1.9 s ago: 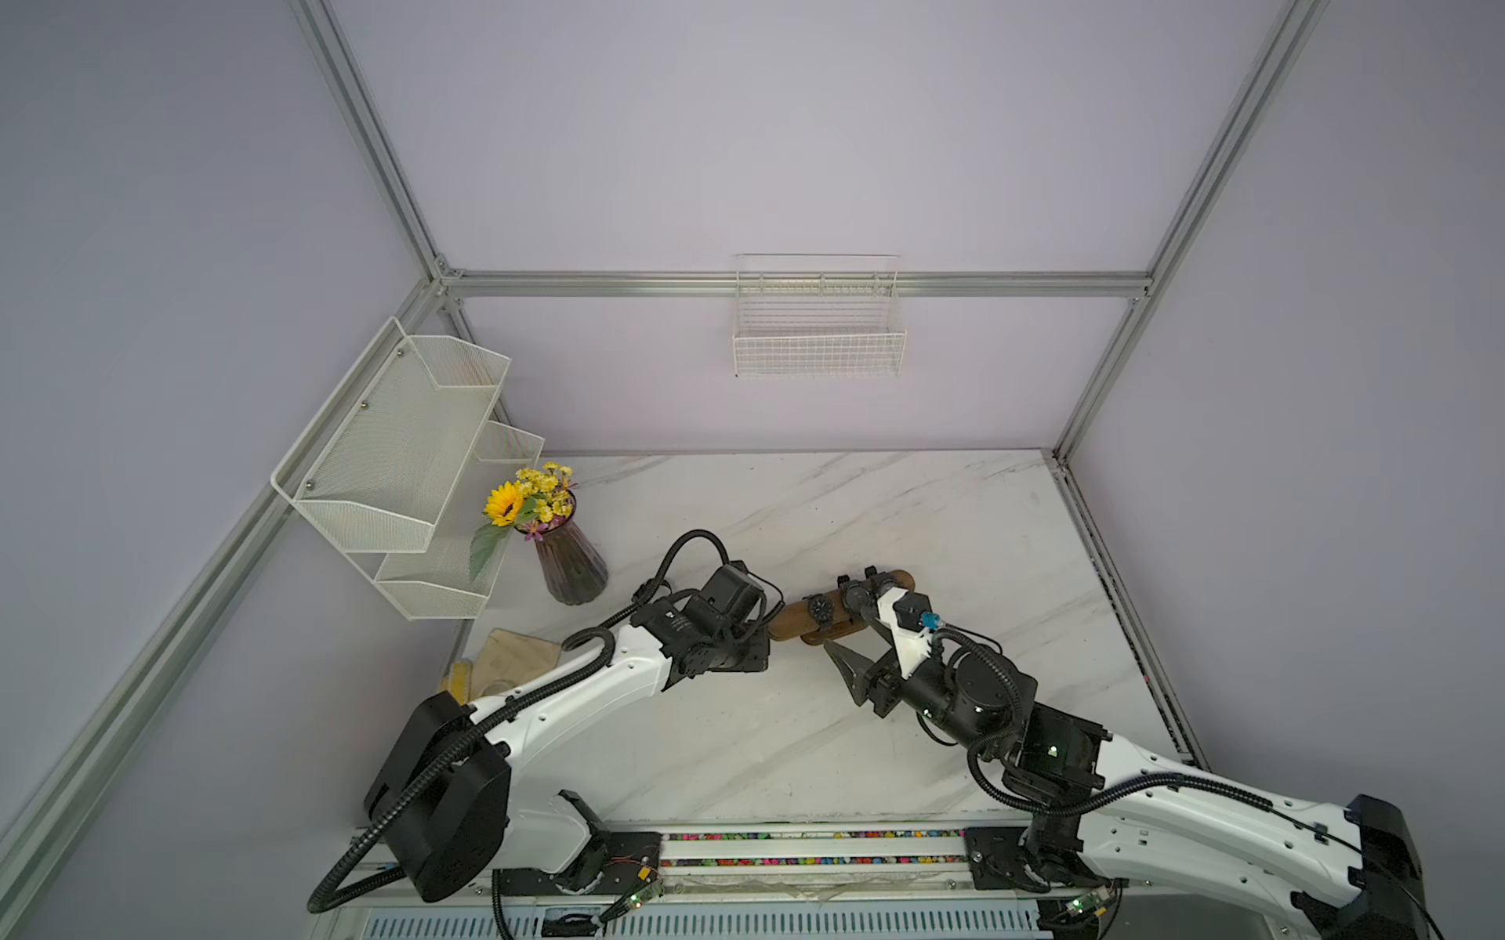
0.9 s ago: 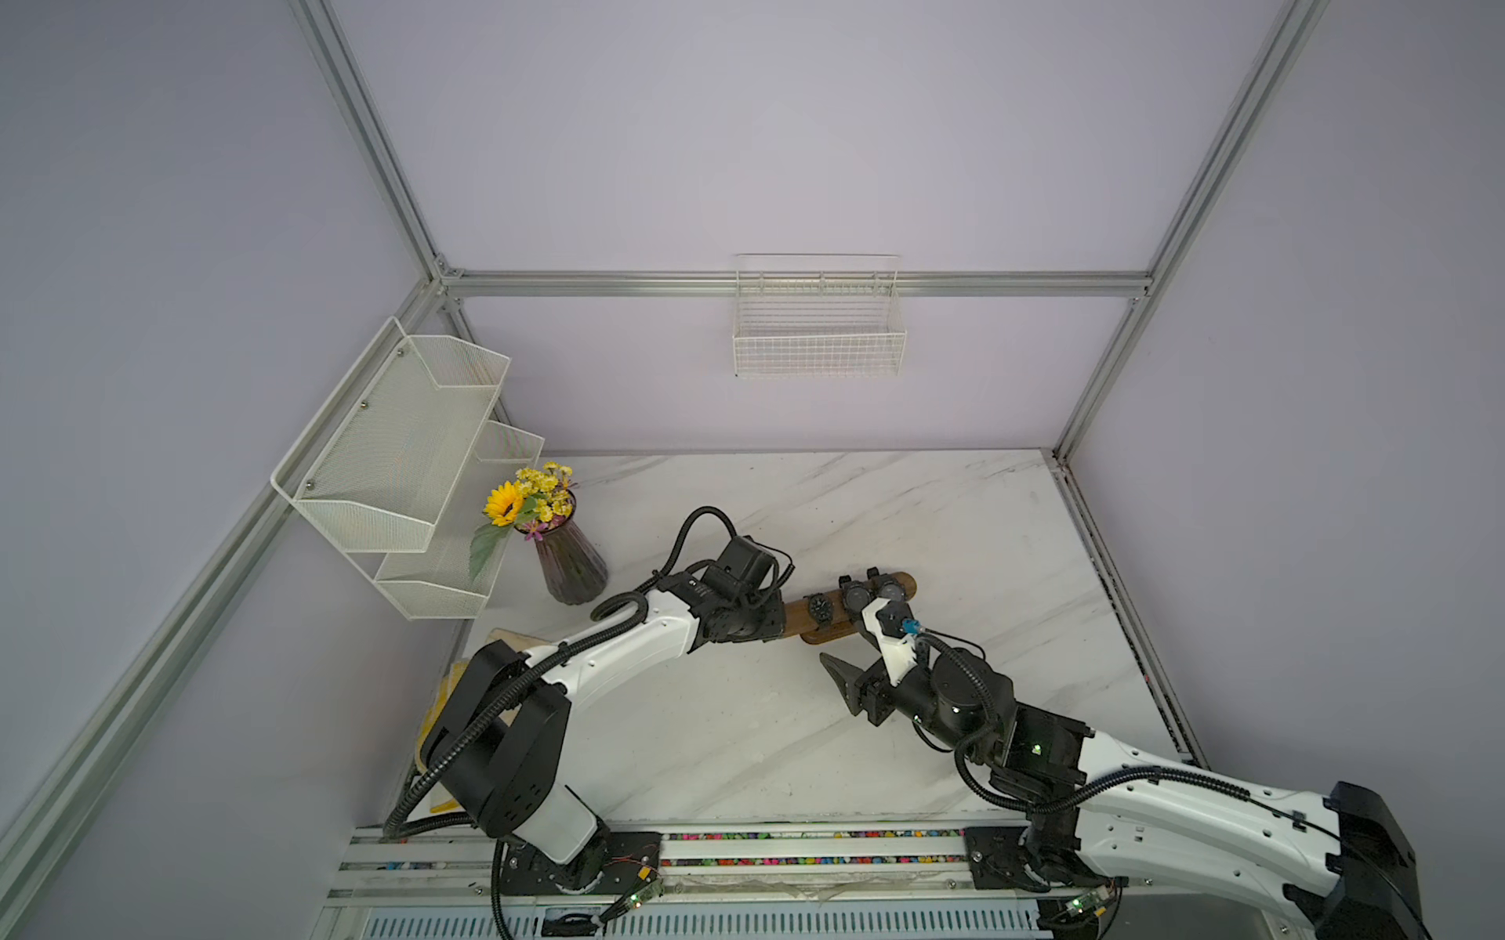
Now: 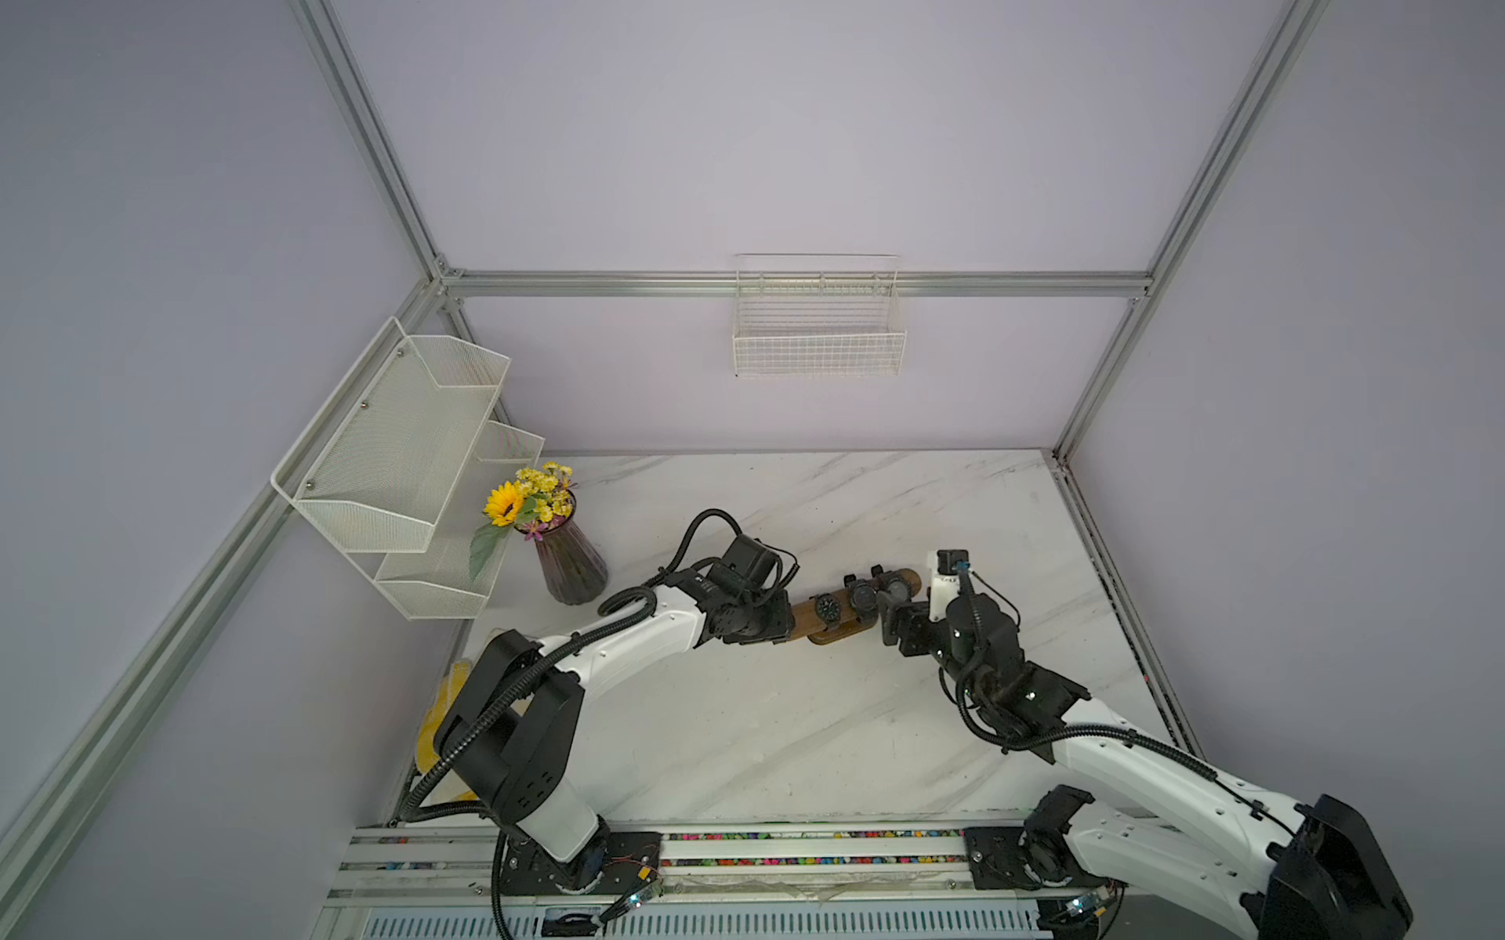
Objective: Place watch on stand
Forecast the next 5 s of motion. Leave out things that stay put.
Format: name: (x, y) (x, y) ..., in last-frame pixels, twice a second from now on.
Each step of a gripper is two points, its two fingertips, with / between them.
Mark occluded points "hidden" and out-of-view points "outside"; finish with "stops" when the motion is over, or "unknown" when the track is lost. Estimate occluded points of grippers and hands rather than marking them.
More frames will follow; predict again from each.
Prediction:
robot's left gripper: (774, 627)/(794, 623) (774, 626)/(795, 622) (774, 624)/(796, 621) (760, 633)/(783, 629) (759, 629)/(785, 626) (759, 629)/(787, 625) (775, 625)/(800, 621) (779, 624)/(805, 621) (766, 630)/(794, 626) (716, 600)/(753, 596) (644, 576)/(692, 579)
robot's right gripper: (879, 595)/(926, 592) (911, 564)/(944, 584) (884, 566)/(907, 580) (880, 570)/(900, 582) (889, 581)/(906, 596) (892, 584)/(908, 599) (888, 589)/(904, 605) (889, 592)/(904, 608) (893, 596)/(918, 615) (904, 591)/(944, 615) (911, 571)/(956, 587)

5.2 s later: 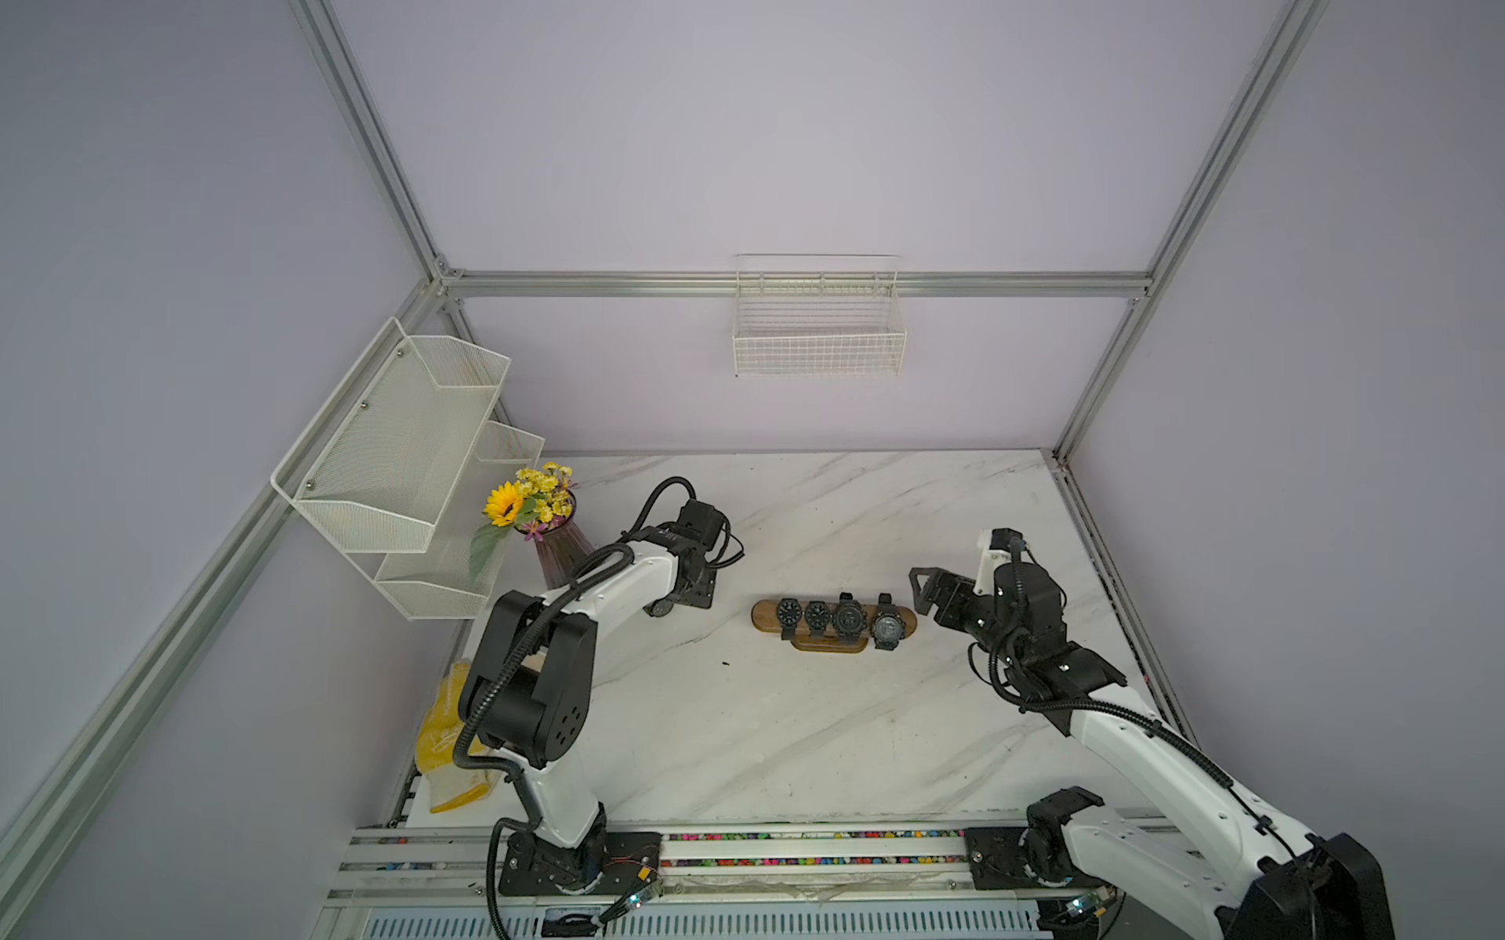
black watch with glossy dial: (661, 606) (660, 609) (658, 611) (693, 624) (727, 638) (762, 651) (766, 669) (772, 683) hidden hidden hidden
robot's left gripper: (650, 582)/(695, 591) (664, 594)/(693, 601) (670, 607)/(681, 609) (681, 602)/(685, 602) (729, 579)/(733, 579) (777, 654)/(780, 658) (786, 690)/(787, 695) (781, 691)/(782, 695) (800, 732)/(802, 736) (819, 737)/(821, 744) (780, 679)/(812, 741)
robot's right gripper: (913, 572)/(957, 586) (912, 581)/(956, 596) (912, 585)/(957, 599) (908, 590)/(949, 600) (861, 604)/(891, 591) (827, 629)/(846, 595) (800, 702)/(804, 661) (797, 698)/(803, 665) (848, 680)/(860, 646) (861, 667)/(877, 635) (848, 655)/(867, 626)

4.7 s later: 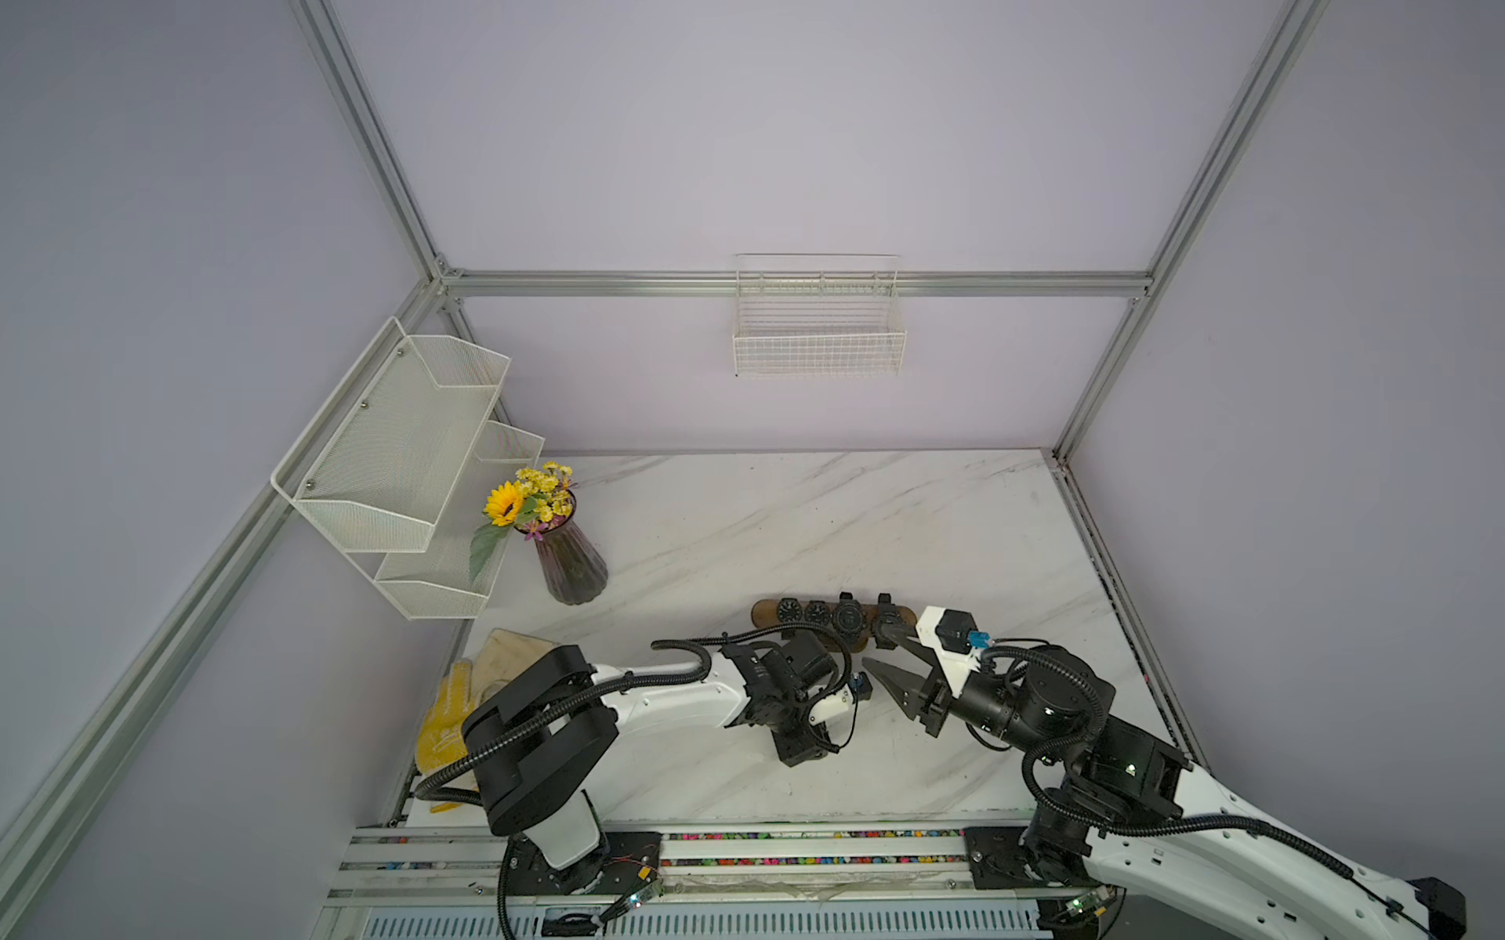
black watch with glossy dial: hidden hidden hidden (804, 736) (803, 736) (794, 727) (772, 680) (765, 671) (757, 660) stops
robot's left gripper: (812, 723)/(823, 757) (720, 650)/(771, 697) (625, 645)/(691, 651) (615, 649)/(681, 651) (615, 649)/(681, 651) (620, 652)/(685, 652) (662, 658)/(721, 658) (697, 652)/(745, 652) (729, 659)/(765, 656) (741, 653)/(761, 649) (742, 652)/(757, 648)
robot's right gripper: (860, 663)/(878, 632) (823, 675)/(839, 645) (806, 734)/(813, 702) (807, 749)/(809, 721) (812, 749)/(813, 734) (800, 752)/(800, 745) (769, 678)/(771, 672) (763, 681)/(766, 676) (750, 670)/(754, 664) stops

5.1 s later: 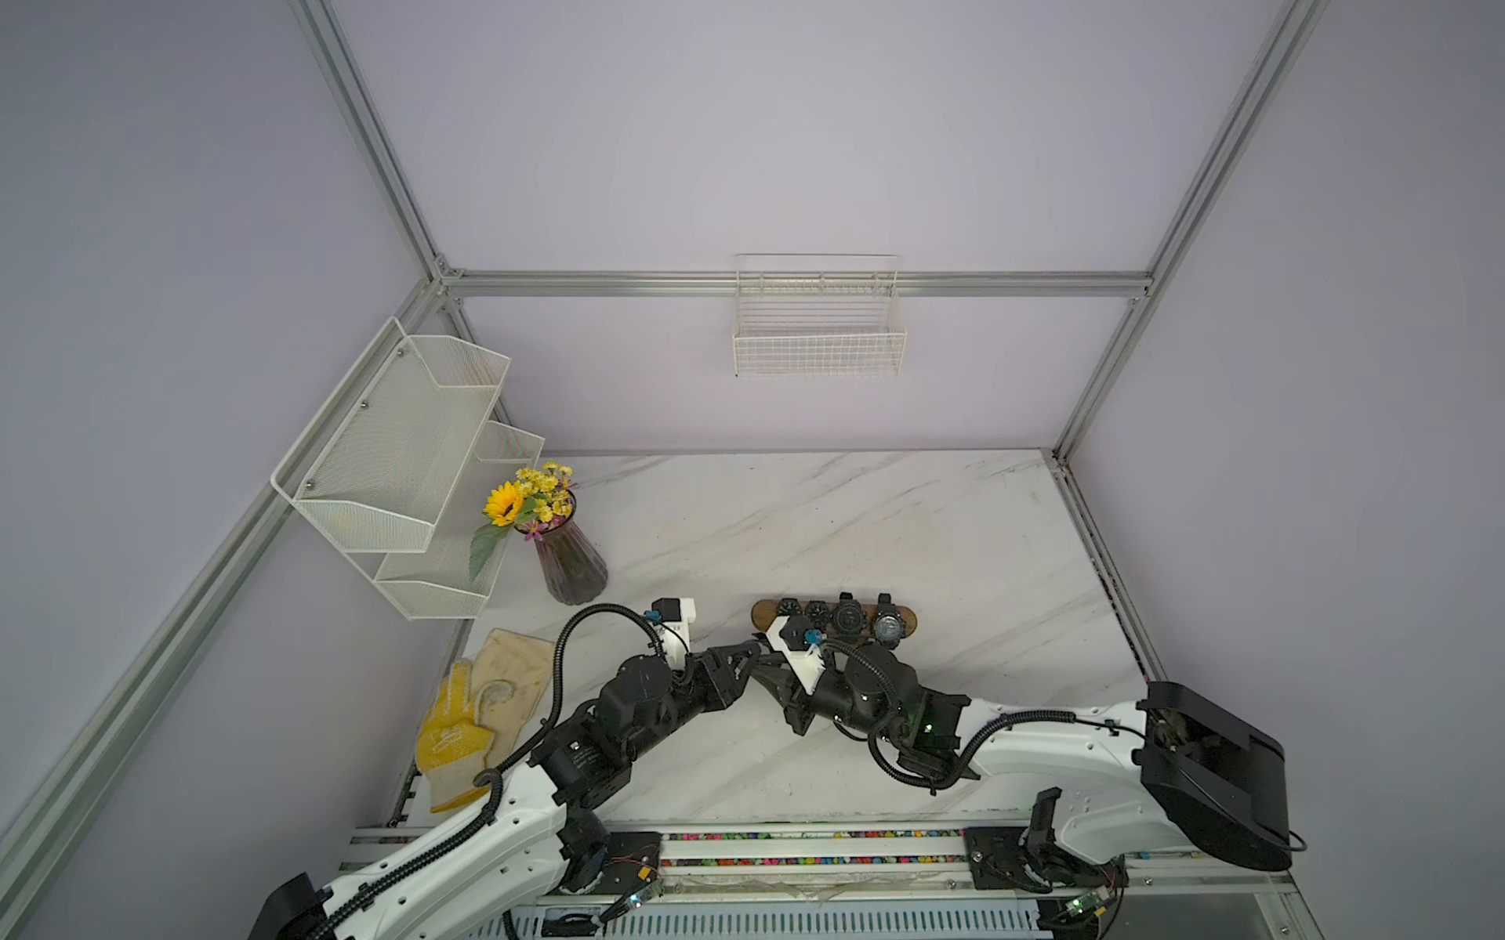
black watch with glossy dial: (757, 656) (761, 658) (758, 662) (750, 646) (750, 632) (753, 620) (756, 612) (761, 617) (766, 622) stops
robot's left gripper: (742, 652)/(757, 649) (743, 655)/(758, 652) (750, 657)/(765, 655) (735, 643)/(753, 640) (718, 627)/(740, 624) (729, 603)/(751, 602) (749, 601)/(770, 599) (756, 613)/(777, 611) (759, 620)/(780, 618) stops
robot's right gripper: (746, 672)/(750, 664) (755, 690)/(768, 666) (757, 692)/(765, 677) (755, 689)/(771, 660) (828, 628)/(862, 606) (886, 597)/(924, 597) stops

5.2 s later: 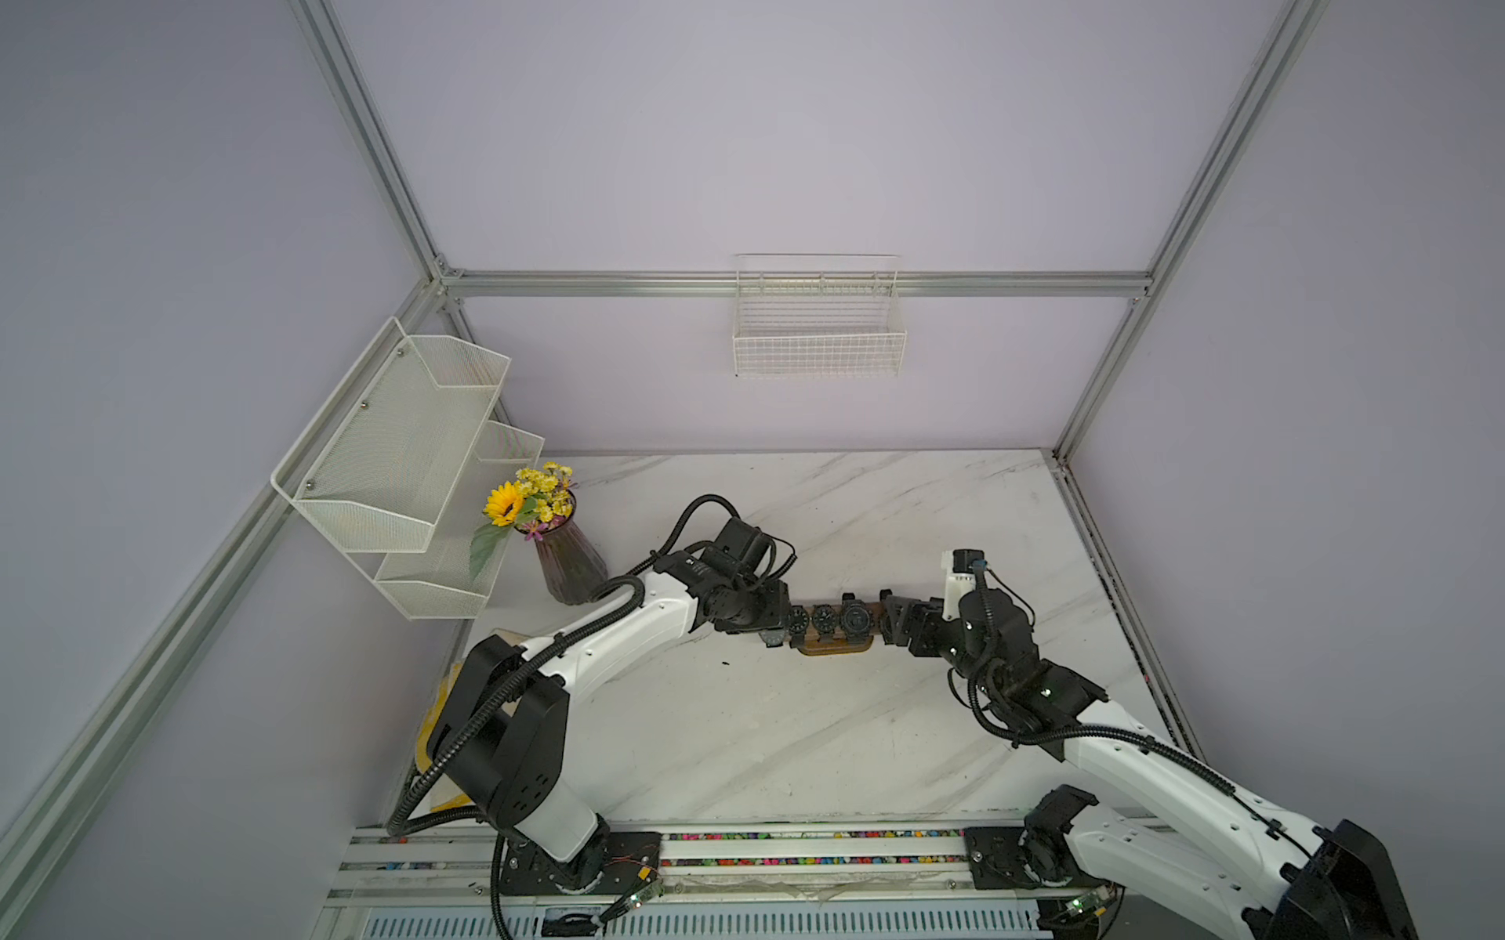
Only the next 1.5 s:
robot's left gripper: (763, 619)/(794, 616) (717, 590)/(773, 588) (596, 577)/(659, 577) (592, 582)/(650, 588)
robot's right gripper: (889, 599)/(929, 602) (910, 585)/(965, 593) (986, 561)/(1043, 580) (951, 567)/(1005, 571)

